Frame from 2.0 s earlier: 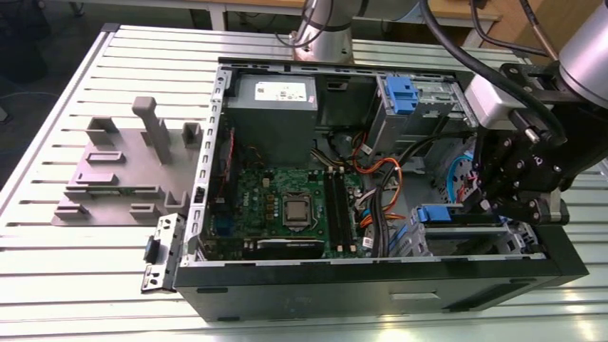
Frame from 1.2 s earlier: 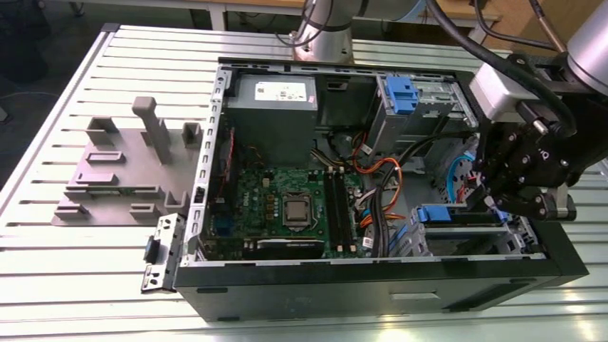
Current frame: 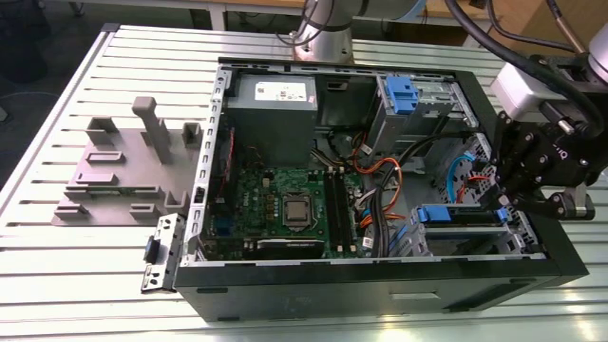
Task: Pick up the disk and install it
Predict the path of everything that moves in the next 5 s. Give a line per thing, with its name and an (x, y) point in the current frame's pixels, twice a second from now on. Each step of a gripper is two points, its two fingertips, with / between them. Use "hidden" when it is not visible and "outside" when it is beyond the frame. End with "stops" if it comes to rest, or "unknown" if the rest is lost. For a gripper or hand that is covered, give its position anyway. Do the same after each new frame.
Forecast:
gripper: (489, 204)/(489, 204) (491, 203)/(491, 203) (494, 200)/(495, 201) (500, 200)/(501, 201) (508, 200)/(508, 200) (514, 199)/(514, 200) (516, 196)/(517, 196) (514, 188)/(515, 189) (512, 181)/(512, 182) (511, 177)/(511, 178) (508, 175)/(508, 175)

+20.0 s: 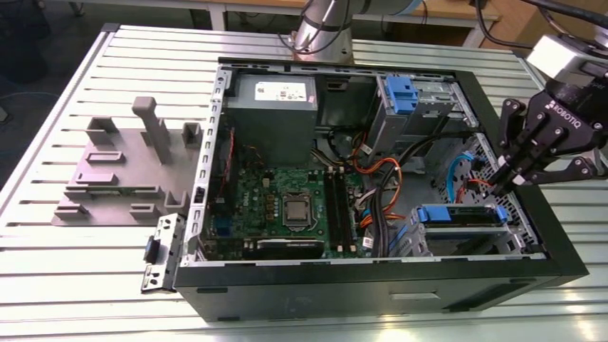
gripper: (494, 183)/(501, 192) (496, 185)/(499, 190) (492, 185)/(496, 189) (488, 185)/(491, 190) (488, 186)/(492, 190) (490, 186)/(493, 190) (491, 186)/(494, 190) (489, 186)/(492, 190) stops

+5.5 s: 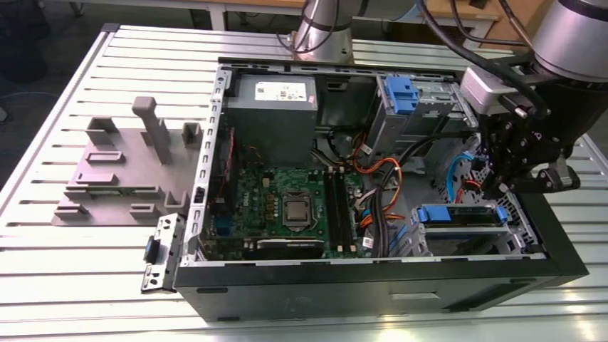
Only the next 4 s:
gripper: (489, 190)/(493, 195) (488, 190)/(491, 195) (484, 191)/(487, 195) (485, 194)/(488, 199) (484, 196)/(487, 201) stops

